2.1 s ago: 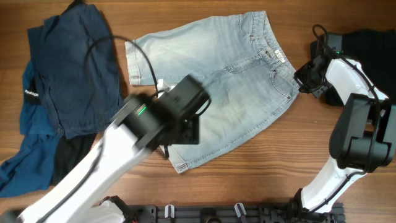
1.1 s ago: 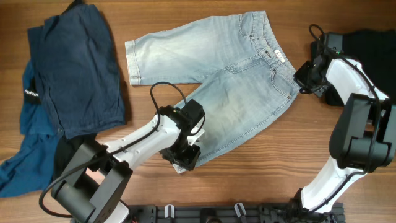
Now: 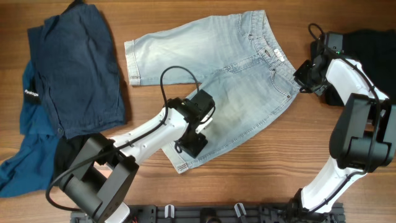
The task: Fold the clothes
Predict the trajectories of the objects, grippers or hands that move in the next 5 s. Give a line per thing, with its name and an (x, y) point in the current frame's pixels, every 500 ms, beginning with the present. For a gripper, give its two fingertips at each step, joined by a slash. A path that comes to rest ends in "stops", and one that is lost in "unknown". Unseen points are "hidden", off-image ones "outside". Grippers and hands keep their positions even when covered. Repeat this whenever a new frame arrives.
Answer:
light blue denim shorts: (218, 85) (218, 85) (218, 85) (218, 85) (218, 85) (220, 84) (228, 81) (230, 78) (229, 74) (230, 72) (229, 71)
robot's left gripper: (179, 140)/(196, 152) (172, 143)/(181, 158) (183, 153)/(190, 168) (185, 163)/(190, 175) (190, 164)/(190, 164) (180, 148)/(180, 148) (167, 122)/(167, 123) (154, 105)/(155, 105) (160, 61)/(160, 61) (154, 43)/(155, 43) (140, 35)/(166, 34)
robot's right gripper: (300, 82)/(303, 85) (299, 81)/(303, 84) (298, 80)/(303, 84) (298, 80)/(303, 85) (299, 81)/(302, 84) (302, 75)/(303, 75) (311, 81)/(312, 81) (323, 83)/(324, 83) (314, 70)/(314, 70) (311, 51)/(311, 51) (301, 40)/(313, 50)

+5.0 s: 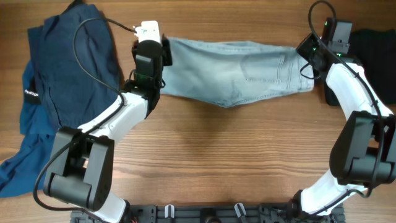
light blue denim shorts: (229, 71) (228, 70) (228, 70) (227, 70) (227, 69) (227, 69) (226, 69) (226, 69) (220, 68) (213, 68) (210, 69)
robot's left gripper: (144, 36)/(163, 35) (143, 49)/(172, 51) (159, 72)/(186, 78) (157, 73)/(184, 78) (137, 80)/(161, 80) (154, 70)/(154, 70) (151, 69)/(159, 68) (166, 77)/(166, 77) (167, 83)/(167, 83) (169, 84)/(169, 84) (186, 81)/(186, 81)
robot's right gripper: (302, 42)/(311, 49) (289, 48)/(313, 60) (291, 65)/(318, 71) (289, 74)/(305, 78) (286, 69)/(303, 73) (288, 69)/(299, 71) (288, 69)/(297, 71) (291, 68)/(292, 68) (282, 61)/(283, 61) (243, 49)/(244, 49) (289, 48)/(290, 49)

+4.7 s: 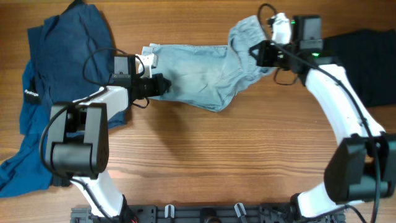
light blue denim shorts: (210, 68) (210, 70) (209, 73) (196, 74) (194, 76) (194, 77) (192, 77) stops
robot's left gripper: (170, 83)/(170, 83) (189, 81)/(189, 81) (157, 68)/(157, 68) (153, 69)/(153, 69) (151, 68)/(151, 68) (129, 50)/(129, 50) (126, 52)/(126, 52) (126, 56)/(126, 56) (161, 75)/(163, 75) (163, 92)/(163, 92) (147, 67)/(161, 69)
robot's right gripper: (252, 50)/(253, 50) (301, 51)/(302, 51) (251, 53)/(252, 53) (195, 60)/(196, 60) (155, 75)/(172, 63) (181, 54)/(204, 45) (147, 90)/(165, 86) (168, 53)/(188, 50) (217, 52)/(239, 60) (222, 64)/(245, 72) (223, 75)/(247, 82)

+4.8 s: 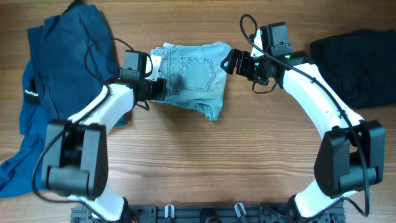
light blue denim shorts: (190, 77) (190, 77) (190, 76) (199, 63) (206, 56) (206, 56) (207, 56) (207, 56) (227, 48) (247, 39) (247, 39)
robot's left gripper: (162, 88)/(162, 88) (127, 61)/(144, 62) (121, 67)/(138, 66) (121, 68)/(138, 67) stops
robot's right gripper: (222, 65)/(246, 73) (219, 90)/(219, 90) (209, 113)/(209, 113) (233, 70)/(233, 71) (262, 38)/(284, 48) (209, 76)/(231, 91) (201, 79)/(221, 96) (213, 87)/(213, 87) (263, 64)/(268, 65) (264, 59)/(282, 76) (228, 61)/(238, 86)

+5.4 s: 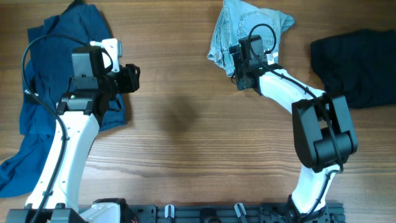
light blue denim shorts: (247, 39) (239, 34) (260, 45) (294, 37) (346, 22) (362, 37) (362, 47) (362, 56) (362, 66) (361, 73) (361, 73)
robot's left gripper: (122, 71)/(138, 70) (122, 71)/(138, 70) (122, 71)/(138, 70) (122, 71)/(138, 70) (122, 71)/(138, 70) (121, 72)/(139, 70) (121, 71)/(140, 70) (121, 73)/(140, 71) (118, 74)/(143, 72) (115, 68)/(145, 66) (114, 62)/(145, 61)
robot's right gripper: (235, 50)/(240, 76) (238, 53)/(239, 54) (269, 45)/(270, 46) (307, 25)/(309, 26) (367, 14)/(370, 14) (372, 34)/(374, 34) (389, 51)/(391, 51) (390, 95)/(393, 109) outside (344, 54)/(366, 65) (385, 12)/outside

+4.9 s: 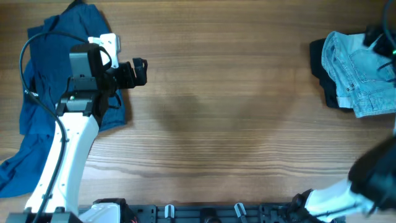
robot's left gripper: (116, 65)/(146, 63) (111, 69)/(144, 70) (108, 71)/(142, 73) (125, 77)/(154, 79) (106, 82)/(139, 83) (98, 112)/(130, 111) (102, 120)/(133, 117) stops
robot's right gripper: (372, 24)/outside (386, 25)/outside (375, 32)/outside (367, 35)/outside (366, 36)/(395, 49) (366, 36)/(395, 49) (366, 36)/(395, 49) (366, 36)/(395, 49) (308, 34)/(346, 29) (275, 88)/(312, 76) (267, 114)/(298, 105)

